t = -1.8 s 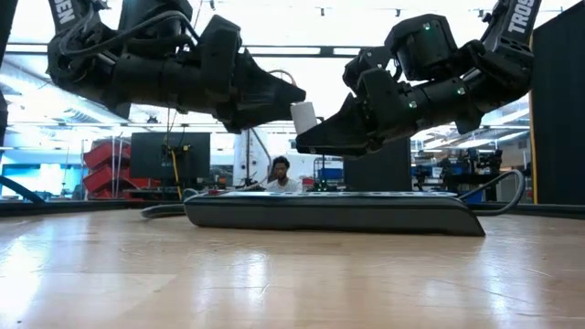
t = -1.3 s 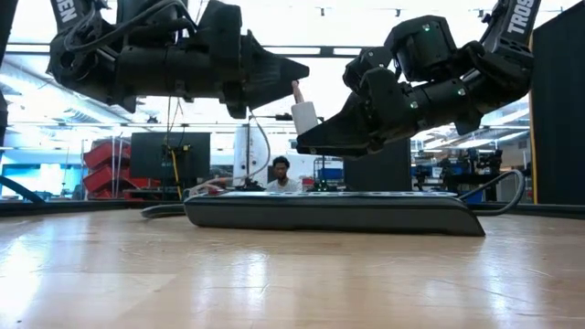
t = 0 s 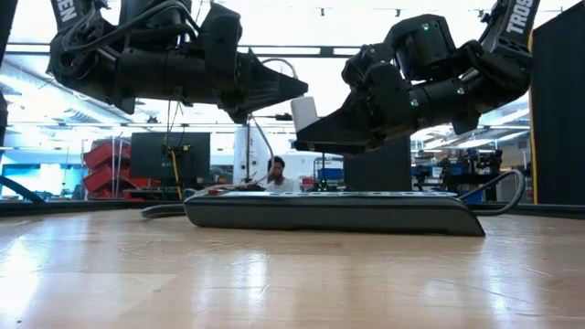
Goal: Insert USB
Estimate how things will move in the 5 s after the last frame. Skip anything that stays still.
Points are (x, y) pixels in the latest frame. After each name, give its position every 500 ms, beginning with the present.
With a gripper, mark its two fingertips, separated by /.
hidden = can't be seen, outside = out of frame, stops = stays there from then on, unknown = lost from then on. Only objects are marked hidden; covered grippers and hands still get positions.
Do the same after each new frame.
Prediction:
white USB charger block: (305, 116) (305, 123) (305, 129) (304, 133) (303, 132) (309, 133) (339, 152) (369, 171) (408, 189) (452, 205) (456, 208)
robot's left gripper: (306, 89)/(306, 89) (305, 92)/(305, 92) (305, 96)/(305, 96) (305, 92)/(305, 92) (304, 87)/(304, 87) (305, 84)/(305, 84) (298, 25)/(298, 25) (302, 71)/(302, 71) (301, 84)/(301, 84) (301, 87)/(301, 87) (301, 92)/(301, 92)
robot's right gripper: (297, 138)/(296, 144) (297, 139)/(296, 146) (292, 118)/(291, 128) (294, 130)/(294, 137) (295, 136)/(295, 143) (296, 137)/(296, 144) (305, 161)/(304, 166) (324, 164)/(324, 167) (414, 196)/(411, 196) (443, 216)/(439, 216) (428, 214)/(423, 214)

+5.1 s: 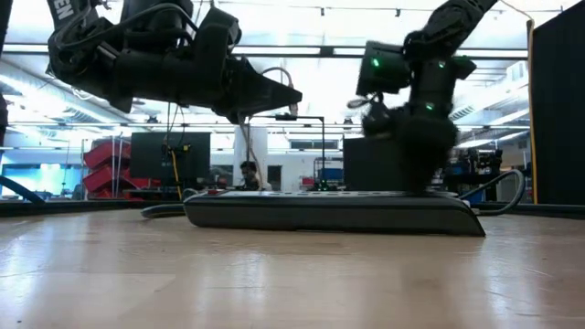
pale pink USB cable: (249, 142) (240, 155) (239, 155) (236, 160) (234, 164) (231, 169) (223, 181) (220, 187) stops
robot's left gripper: (300, 97)/(300, 97) (294, 126)/(294, 126) (294, 125)/(294, 125) (294, 139)/(294, 138) (287, 148)/(289, 146) (289, 147)/(291, 144) (253, 179)/(256, 181) (269, 132)/(260, 117) (211, 60)/(211, 59) (167, 58)/(167, 58) (167, 77)/(167, 77)
robot's right gripper: (408, 207)/(406, 209) (315, 141)/(313, 147) (281, 101)/(282, 108) (287, 114)/(287, 114) (302, 138)/(302, 138) (301, 136)/(301, 137) (301, 136)/(302, 137) (303, 119)/(303, 121) (366, 62)/(366, 62) (433, 45)/(433, 45) (442, 72)/(442, 72)

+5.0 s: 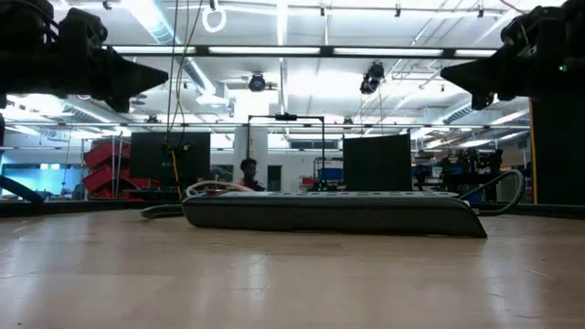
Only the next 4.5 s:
robot's right gripper: (442, 72)/(442, 72) (440, 88)/(440, 89) stops

